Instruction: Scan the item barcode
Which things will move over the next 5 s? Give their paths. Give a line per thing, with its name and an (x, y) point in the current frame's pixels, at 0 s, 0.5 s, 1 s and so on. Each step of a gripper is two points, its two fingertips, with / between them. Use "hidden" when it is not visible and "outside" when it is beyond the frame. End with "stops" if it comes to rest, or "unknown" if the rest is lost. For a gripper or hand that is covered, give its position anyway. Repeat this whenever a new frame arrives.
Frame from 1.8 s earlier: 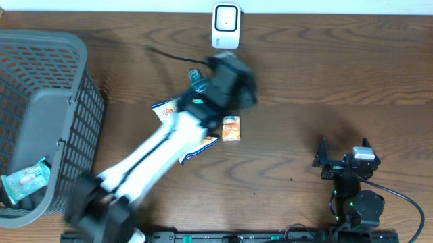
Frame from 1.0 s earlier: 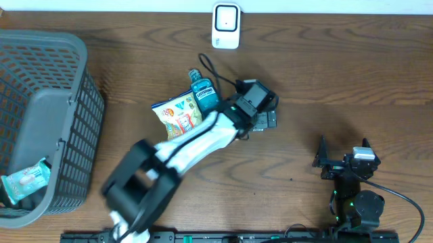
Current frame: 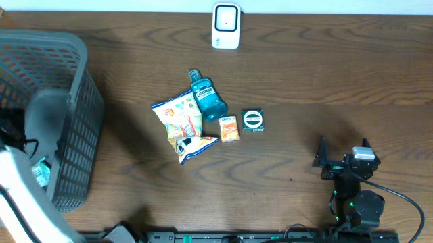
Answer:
teal wipes packet: (26, 181) (26, 181) hidden hidden (7, 99) (103, 59) (185, 73) (264, 101) (285, 111) stops
robot's left gripper: (5, 164)/(8, 123) (38, 188)/(35, 156) (35, 187)/(35, 155) (37, 171)/(38, 168) outside (103, 55)/(105, 55) (243, 68)/(246, 68) (292, 108)/(295, 108) (274, 110)/(301, 117) (231, 40)/(272, 55) (147, 18)/(197, 35)

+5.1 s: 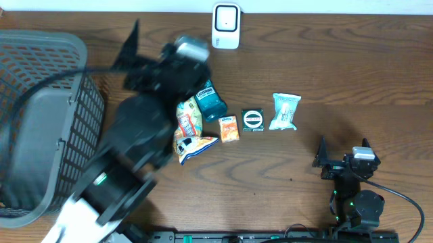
small dark green box: (252, 120) (252, 120) (252, 120) (252, 120) (252, 120) (252, 120) (252, 120) (252, 120) (254, 124) (258, 130) (258, 137)
robot's left gripper: (138, 26)/(189, 45) (49, 109)/(121, 132) (10, 172)/(81, 175) (36, 160)/(86, 153) (14, 201)/(81, 205) (5, 194)/(70, 189) (14, 187)/(77, 182) (16, 187)/(78, 181) (16, 187)/(78, 181) (20, 184)/(81, 181) (41, 170)/(88, 167)
robot's right gripper: (323, 137)/(361, 139) (321, 136)/(358, 139) (298, 143)/(314, 143) (283, 158)/(299, 149) (296, 145)/(322, 147) (251, 111)/(285, 113) (234, 114)/(264, 115) (243, 116)/(268, 117) (244, 121)/(261, 120) (249, 129)/(265, 129) (248, 140)/(266, 141)

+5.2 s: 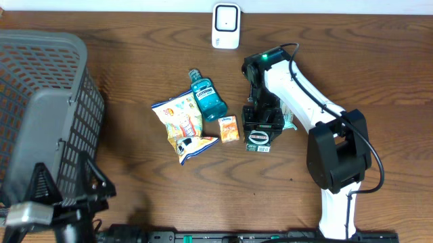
small dark green box: (258, 140) (255, 138) (252, 135) (252, 135) (250, 136) (249, 136) (248, 137) (227, 82) hidden hidden hidden
robot's left gripper: (42, 164)/(84, 152) (97, 139)/(133, 132) (121, 137)/(156, 139) (123, 129)/(159, 136) (118, 140)/(155, 143) (120, 154)/(155, 154) (124, 172)/(157, 172) stops
robot's right gripper: (248, 141)/(266, 142) (243, 139)/(261, 140) (241, 135)/(258, 137) (241, 135)/(258, 136) (239, 135)/(256, 136) (237, 138)/(254, 141) (234, 136)/(251, 139) (216, 73)/(231, 73) (221, 25)/(237, 23) (216, 20)/(232, 15) (219, 16)/(235, 12)

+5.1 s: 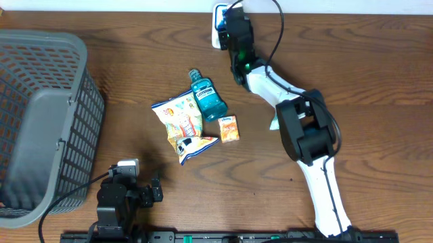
teal wipes packet: (285, 111) (285, 111) (285, 111) (285, 111) (285, 111) (285, 111) (285, 112) (285, 112) (283, 113) (272, 115) (261, 116)
small dark green box: hidden hidden (418, 94) (431, 113) stops
robot's right gripper: (225, 20)/(241, 17) (333, 20)/(352, 20) (421, 85)/outside (430, 90)/outside (350, 41)/(382, 58) (271, 93)/(298, 96) (275, 115)/(298, 111) (295, 116)/(300, 114) (281, 114)/(282, 114) (237, 129)/(237, 129) (236, 129)/(236, 129)

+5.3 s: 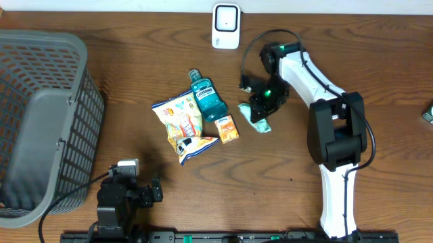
teal wipes packet: (255, 117) (253, 123) (251, 125) (252, 124) (257, 118) (258, 115) stops
robot's right gripper: (255, 121)/(257, 119) (241, 124)/(266, 111) (251, 112)/(251, 112) (250, 118)/(250, 118) (254, 109)/(264, 106) (254, 110)/(254, 110) (248, 112)/(248, 112) (253, 116)/(253, 116) (253, 101)/(253, 101) (255, 107)/(255, 107) (246, 93)/(263, 87)

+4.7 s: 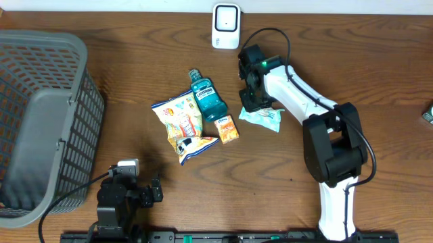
teal wipes packet: (261, 117) (261, 117) (261, 117) (257, 125) (249, 131) (236, 130) (235, 131) (241, 89) (238, 46) (233, 33) (230, 28)
robot's right gripper: (253, 107)/(257, 106) (250, 106)/(277, 90) (259, 131)/(280, 110) (278, 121)/(279, 121) (244, 144)/(244, 144) (239, 141)/(239, 140) (238, 141)/(238, 140) (244, 94)/(244, 94) (244, 49)/(245, 49) (243, 40)/(243, 39) (242, 17)/(242, 17)

